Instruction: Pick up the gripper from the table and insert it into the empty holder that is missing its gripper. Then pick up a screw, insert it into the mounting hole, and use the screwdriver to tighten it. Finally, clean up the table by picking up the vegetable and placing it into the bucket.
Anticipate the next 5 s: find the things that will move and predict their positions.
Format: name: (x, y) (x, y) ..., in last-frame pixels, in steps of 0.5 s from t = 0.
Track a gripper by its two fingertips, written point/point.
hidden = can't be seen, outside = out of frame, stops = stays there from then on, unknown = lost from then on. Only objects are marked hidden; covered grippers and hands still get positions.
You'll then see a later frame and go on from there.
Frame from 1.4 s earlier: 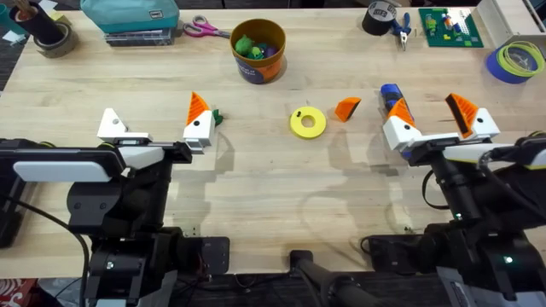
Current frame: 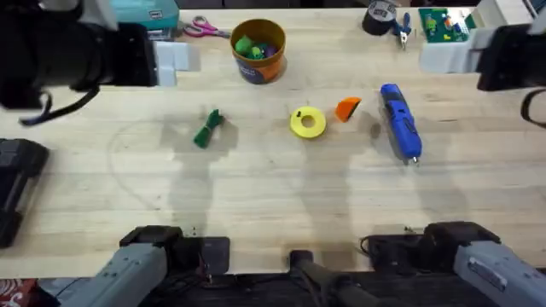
robot's left gripper: (127, 57)/(184, 56) (149, 81)/(197, 81) (178, 105)/(218, 119) (193, 115)/(224, 130) (203, 128)/(219, 135) (213, 129)/(213, 129) (197, 84)/(197, 84) (178, 64)/(178, 64) (152, 53)/(201, 72) (152, 53)/(201, 72) (149, 20)/(201, 41)
robot's right gripper: (424, 54)/(479, 51) (402, 86)/(449, 83) stops

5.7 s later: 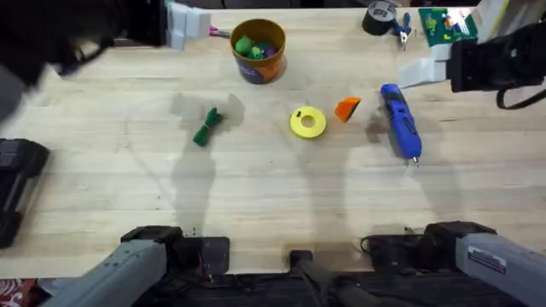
robot's left gripper: outside/(195, 12) (129, 41)/(190, 50) (154, 66)/(210, 77) (219, 93)/(259, 128) (245, 123)/(274, 159) (257, 137)/(280, 180) stops
robot's right gripper: (402, 83)/(450, 81) (402, 83)/(450, 81) (402, 83)/(450, 81) (402, 83)/(450, 81) (402, 83)/(450, 81) (402, 83)/(450, 81) (402, 83)/(450, 81) (402, 83)/(450, 81) (402, 81)/(450, 79) (378, 93)/(422, 82) (349, 106)/(385, 88)

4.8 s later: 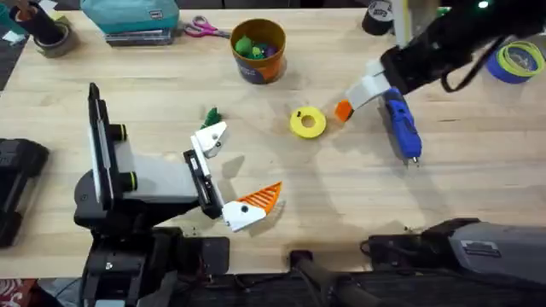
orange gripper finger: (347, 108) (347, 108) (347, 108) (350, 98) (353, 81) (345, 54) (328, 21) (296, 23) (276, 41) (273, 72) (271, 103)
robot's right gripper: (355, 103)/(393, 86) (338, 109)/(372, 94) (334, 111)/(365, 98) (343, 110)/(354, 105) (353, 112)/(353, 112) (374, 13)/(374, 13) (343, 8)/(343, 8) (307, 24)/(307, 24) (291, 45)/(291, 45) (292, 84)/(292, 84) (283, 107)/(283, 107)

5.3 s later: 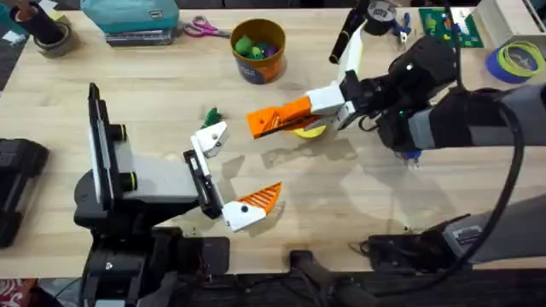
orange gripper finger: (269, 121) (256, 131) (248, 138) (246, 140) (245, 142) (243, 143) (242, 144) (241, 143) (239, 142) (235, 140) (231, 138)
robot's right gripper: (281, 119)/(281, 119) (267, 136)/(267, 136) (259, 135)/(259, 135) (256, 138)/(256, 138) (257, 139)/(257, 139) (258, 141)/(258, 141) (254, 143)/(254, 143) (253, 141)/(253, 141) (250, 141)/(250, 141) (245, 138)/(245, 138) (243, 136)/(243, 136)

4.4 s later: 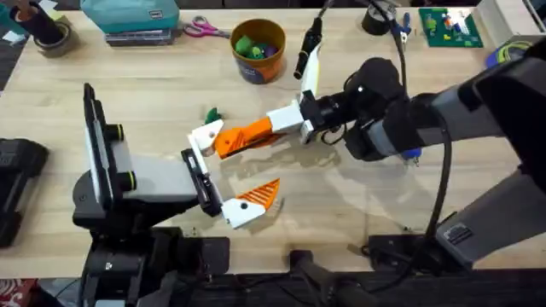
orange gripper finger: (235, 141) (232, 139) (228, 137) (226, 135) (224, 135) (224, 135) stops
robot's right gripper: (246, 139)/(246, 139) (244, 136)/(244, 136) (238, 133)/(238, 133) (232, 132)/(232, 132) (229, 132)/(229, 132) (229, 132)/(229, 132) (224, 123)/(231, 141) (226, 118)/(232, 138) (270, 79)/(272, 110) (310, 83)/(318, 108) (351, 98)/(382, 95)

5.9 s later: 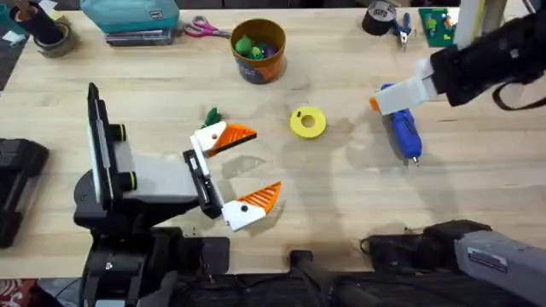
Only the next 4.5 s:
robot's right gripper: (372, 105)/(408, 88) (346, 116)/(379, 93) (329, 116)/(363, 94) (315, 118)/(349, 97) (303, 123)/(335, 103) (292, 114)/(324, 96) (292, 123)/(322, 105) (287, 122)/(315, 105) (288, 121)/(309, 109) (289, 120)/(308, 108)

